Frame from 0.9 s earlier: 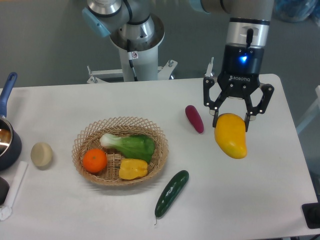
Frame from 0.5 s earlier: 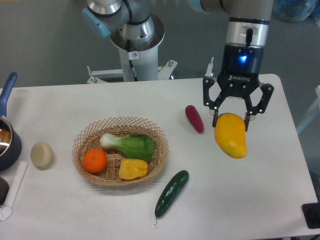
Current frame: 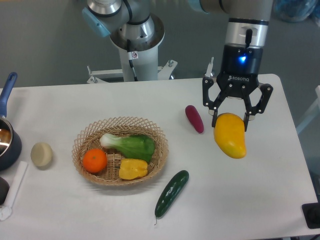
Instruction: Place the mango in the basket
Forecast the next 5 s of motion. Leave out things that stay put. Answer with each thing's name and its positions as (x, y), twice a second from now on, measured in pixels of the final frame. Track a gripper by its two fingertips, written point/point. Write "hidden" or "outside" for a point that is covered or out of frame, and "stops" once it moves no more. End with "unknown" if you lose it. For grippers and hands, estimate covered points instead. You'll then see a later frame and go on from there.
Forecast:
yellow mango: (230, 136) (212, 150) (185, 151) (156, 147) (127, 144) (122, 141) (124, 138) (125, 135) (124, 130) stops
gripper: (238, 130)/(221, 128) (226, 143)/(211, 141) (179, 153)/(165, 152) (148, 146)/(137, 142) (139, 143)/(131, 137) (137, 134)/(129, 127) (138, 133)/(129, 126) (145, 134)/(129, 121) (148, 135)/(129, 120) (221, 138)/(191, 131) (268, 115)/(233, 109)

